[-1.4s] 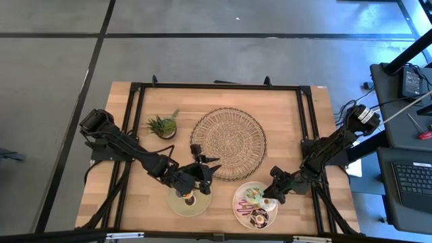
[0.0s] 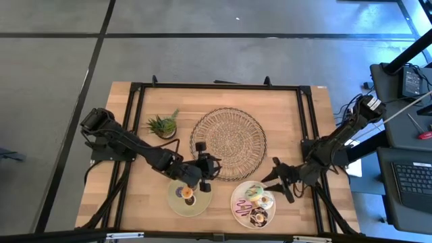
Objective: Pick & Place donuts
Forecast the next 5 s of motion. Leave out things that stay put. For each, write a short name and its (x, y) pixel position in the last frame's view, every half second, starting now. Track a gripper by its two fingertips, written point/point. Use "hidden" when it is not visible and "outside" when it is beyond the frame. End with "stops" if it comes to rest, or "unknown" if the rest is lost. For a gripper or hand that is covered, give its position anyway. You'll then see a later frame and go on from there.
robot's left gripper: (221, 160)/(222, 166) (222, 161)/(223, 167) (222, 163)/(222, 168) (222, 163)/(222, 168) (222, 162)/(222, 168) (221, 162)/(221, 168) (221, 163)/(221, 168) (221, 163)/(221, 169) (220, 160)/(221, 165) (213, 167)/(212, 173) (187, 152)/(186, 157)
robot's right gripper: (263, 189)/(262, 182) (258, 196)/(257, 188) (256, 201)/(254, 193) (257, 198)/(256, 194) (253, 191)/(253, 191) (251, 190)/(251, 190) (251, 192)/(251, 191) (253, 198)/(253, 193) (257, 201)/(256, 192) (262, 186)/(259, 178) (272, 173)/(268, 165)

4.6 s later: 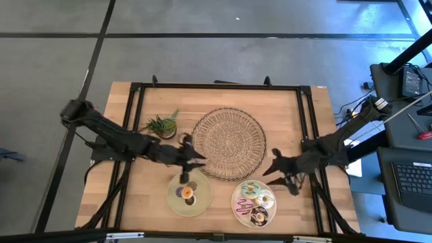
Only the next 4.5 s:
robot's left gripper: (207, 161)/(207, 166) (184, 150)/(183, 155) (177, 145)/(176, 150) (169, 141)/(168, 146) stops
robot's right gripper: (265, 184)/(262, 176) (272, 171)/(269, 163) (275, 166)/(272, 158) (279, 163)/(275, 156) (278, 162)/(275, 155) (277, 158)/(274, 150) stops

